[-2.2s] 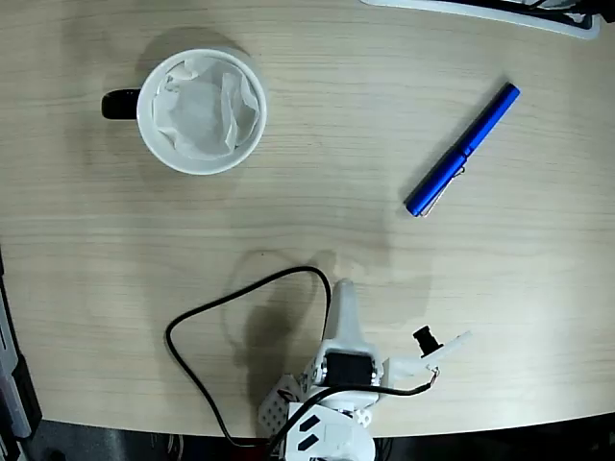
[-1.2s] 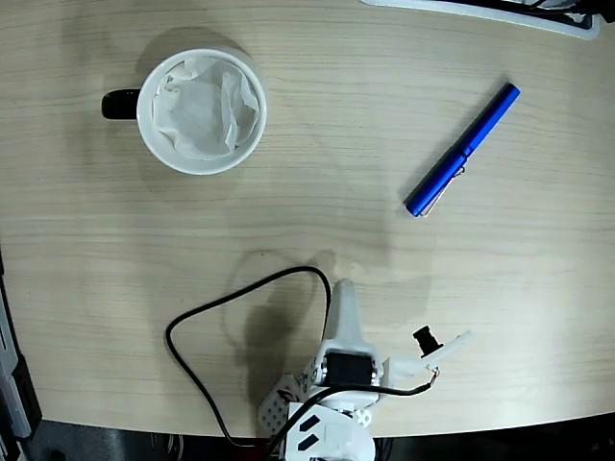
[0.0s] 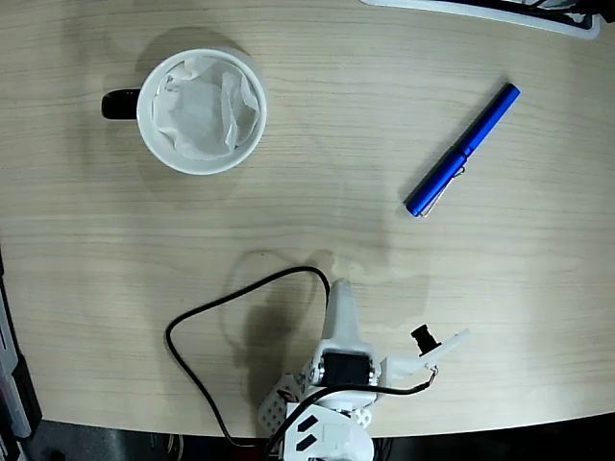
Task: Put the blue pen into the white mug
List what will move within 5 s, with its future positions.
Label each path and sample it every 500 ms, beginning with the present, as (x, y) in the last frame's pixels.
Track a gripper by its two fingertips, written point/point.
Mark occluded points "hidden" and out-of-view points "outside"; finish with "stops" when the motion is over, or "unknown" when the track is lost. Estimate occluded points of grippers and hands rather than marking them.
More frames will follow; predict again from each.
blue pen: (462, 151) (462, 151) (462, 151) (462, 151) (462, 151) (462, 151) (462, 151) (462, 151) (462, 151) (460, 150) (451, 162)
gripper: (340, 282)/(340, 282) (340, 283)/(340, 283) (375, 273)/(375, 273) (409, 251)/(411, 245) (424, 243)/(421, 236) (462, 206)/(456, 201) (465, 198)/(437, 182) (457, 188)/(428, 172) (443, 194)/(415, 180) (442, 188)/(433, 184) (431, 208)/(423, 204)

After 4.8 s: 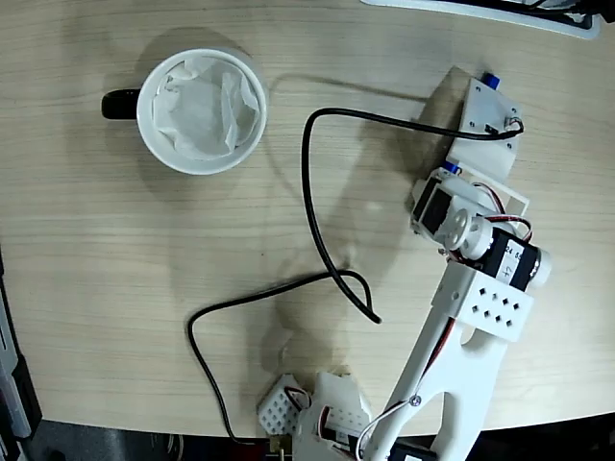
blue pen: (458, 150) (442, 175) (389, 177) (335, 179) (270, 192) (170, 189) (139, 186) (145, 166) (154, 142) (162, 120) (161, 113)
gripper: (439, 194)/(430, 190) (418, 217)/(410, 212) (356, 188)/(350, 180) (256, 197)/(247, 192) (198, 192)/(195, 186) (79, 196)/(86, 192) (85, 191)/(96, 185) (85, 193)/(96, 188) (59, 208)/(77, 202) (81, 212)/(96, 207) (259, 254)/(259, 254)

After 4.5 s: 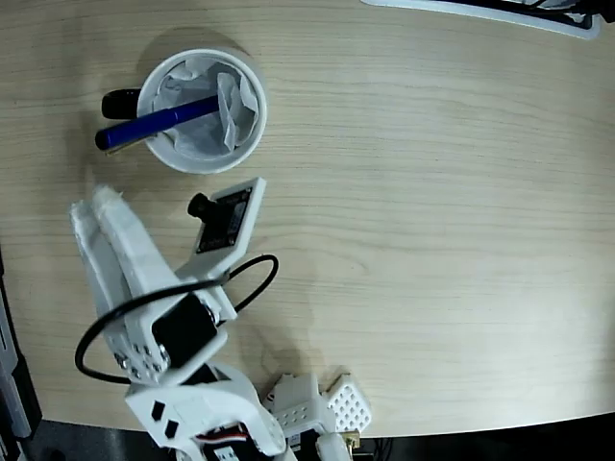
blue pen: (162, 120) (161, 113) (160, 107) stops
gripper: (79, 208)/(97, 202) (250, 256)/(250, 256) (351, 258)/(351, 258) (341, 285)/(341, 285) stops

